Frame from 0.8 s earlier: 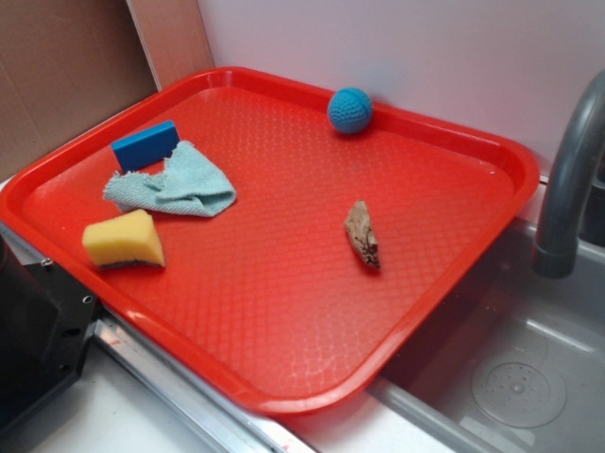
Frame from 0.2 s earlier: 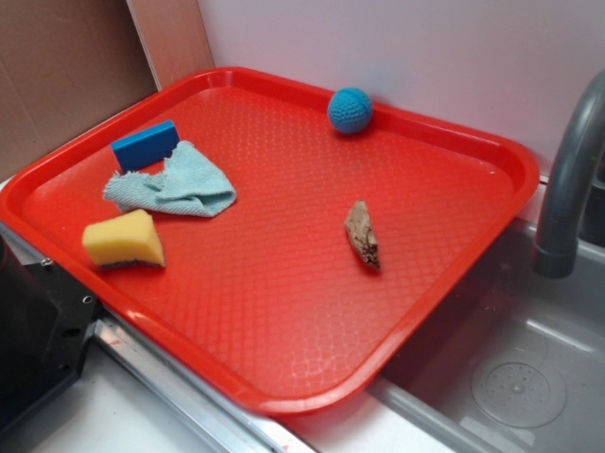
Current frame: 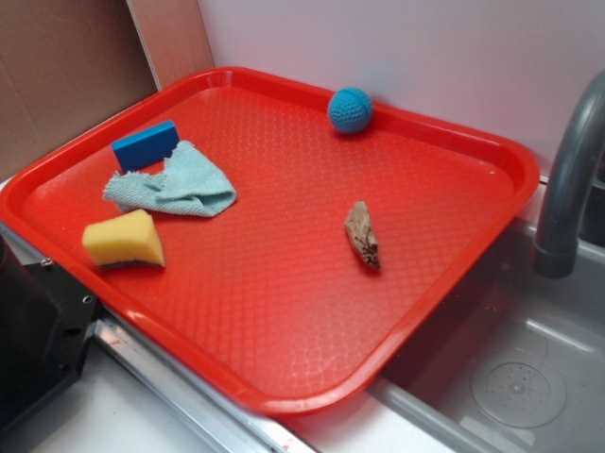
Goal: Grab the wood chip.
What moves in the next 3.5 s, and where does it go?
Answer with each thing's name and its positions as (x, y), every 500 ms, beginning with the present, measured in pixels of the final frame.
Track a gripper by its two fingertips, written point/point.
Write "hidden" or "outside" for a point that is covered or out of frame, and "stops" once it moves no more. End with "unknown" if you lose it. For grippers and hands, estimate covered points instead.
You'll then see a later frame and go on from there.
wood chip: (362, 234) (362, 234) (362, 234) (362, 234) (370, 233) (343, 206) (274, 128) (168, 4)
robot's right gripper: (13, 5)/(90, 1) (122, 57)/(211, 23) (245, 149)/(328, 114) (315, 226)/(394, 208) (348, 256)/(417, 243) (351, 256)/(389, 249) (289, 156)/(329, 158) (159, 15)/(195, 10)

